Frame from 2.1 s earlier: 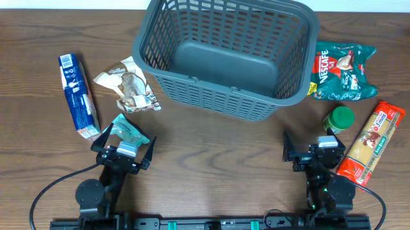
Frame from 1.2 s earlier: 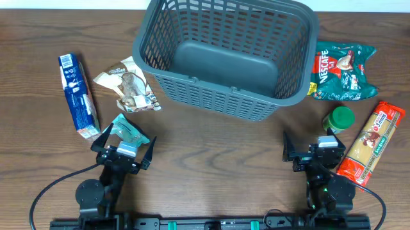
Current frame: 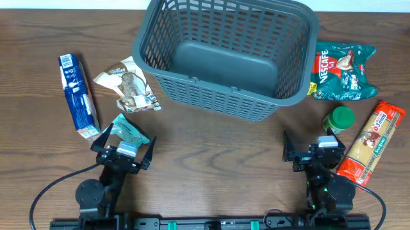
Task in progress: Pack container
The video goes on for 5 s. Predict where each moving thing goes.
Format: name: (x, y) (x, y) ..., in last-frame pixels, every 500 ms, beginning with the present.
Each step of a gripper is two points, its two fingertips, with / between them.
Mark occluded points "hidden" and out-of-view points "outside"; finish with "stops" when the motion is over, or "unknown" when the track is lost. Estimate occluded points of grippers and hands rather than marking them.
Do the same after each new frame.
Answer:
robot's right gripper: (289, 132)/(323, 129) (289, 132)/(323, 129) (291, 132)/(324, 133) (313, 117)/(351, 123) (333, 82)/(379, 88) (319, 105)/(363, 107) (294, 126)/(330, 124) (279, 121)/(313, 117) (286, 116)/(321, 112) (292, 106)/(329, 104) (301, 97)/(339, 96)

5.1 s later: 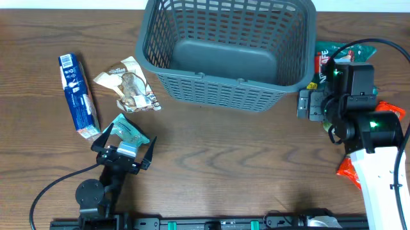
robot's right gripper: (303, 97)/(341, 97) (327, 102)/(367, 111) (353, 111)/(388, 129) (328, 114)/(357, 128) (335, 106)/(364, 120) (336, 105)/(366, 118) (330, 112)/(359, 125) (325, 117)/(353, 129) (325, 116)/(353, 128) (319, 120)/(346, 131) (323, 117)/(349, 127)

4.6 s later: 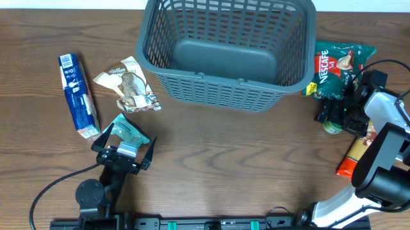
robot's right gripper: (319, 120)/(347, 131) (324, 117)/(349, 127) (324, 117)/(350, 128) (323, 120)/(348, 130) (327, 121)/(344, 128) (327, 121)/(344, 128) (335, 112)/(353, 120) (364, 86)/(386, 94) (355, 42)/(383, 43) (268, 49)/(292, 40) (253, 53)/(274, 47)

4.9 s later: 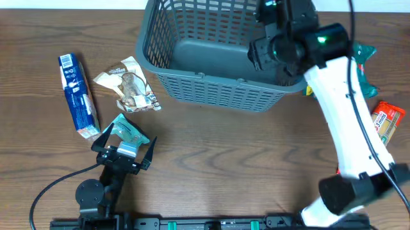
small jar with green lid: hidden hidden (265, 68) (262, 73) (261, 75) hidden hidden (258, 78) stops
robot's right gripper: (254, 54)/(275, 47) (260, 57)/(281, 52) (254, 68)/(272, 63) (250, 78)/(267, 74) (249, 80)/(267, 75) (248, 85)/(264, 81) (246, 86)/(265, 81) (242, 73)/(267, 65) (259, 31)/(294, 23) (358, 30)/(404, 38) (357, 42)/(395, 50)

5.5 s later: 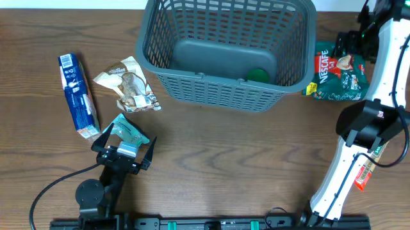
green Nescafe coffee bag: (342, 71) (342, 71) (342, 71) (342, 71) (342, 71) (340, 71) (338, 70) (339, 68) (342, 64) (352, 52) (372, 30)
robot's right gripper: (337, 57)/(369, 62) (350, 63)/(381, 71) (333, 64)/(362, 67) (334, 64)/(362, 67) (325, 77)/(352, 79) (324, 79)/(349, 81) (334, 79)/(335, 79) (334, 78)/(336, 78) (334, 79)/(336, 79) (354, 59)/(357, 59) (391, 36)/(395, 36)

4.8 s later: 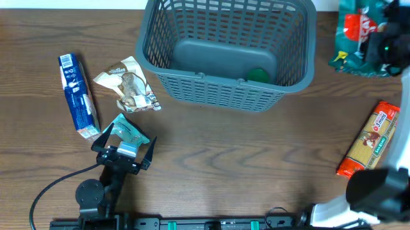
grey plastic basket: (225, 52) (225, 52) (225, 52) (225, 52) (226, 51) (226, 50) (226, 50) (226, 53) (228, 60) stops
small jar with green lid: (258, 78) (258, 78) (258, 78) (258, 78) (258, 78) (258, 77) (259, 77) (258, 81) (257, 96) (262, 99) (262, 99)
green Nescafe coffee bag: (364, 37) (383, 20) (294, 24) (245, 37) (240, 41) (238, 42) (231, 46) (218, 55) (207, 66) (220, 74) (220, 74)
robot's right gripper: (373, 45)/(376, 46) (394, 27)/(398, 26) (293, 24)/(296, 22) (261, 45)/(264, 43) (256, 48)/(259, 47) (252, 48)/(254, 46) (249, 47)/(251, 46) (234, 61)/(236, 59) (221, 68)/(222, 65) (219, 77)/(236, 56) (249, 43)/(282, 32)

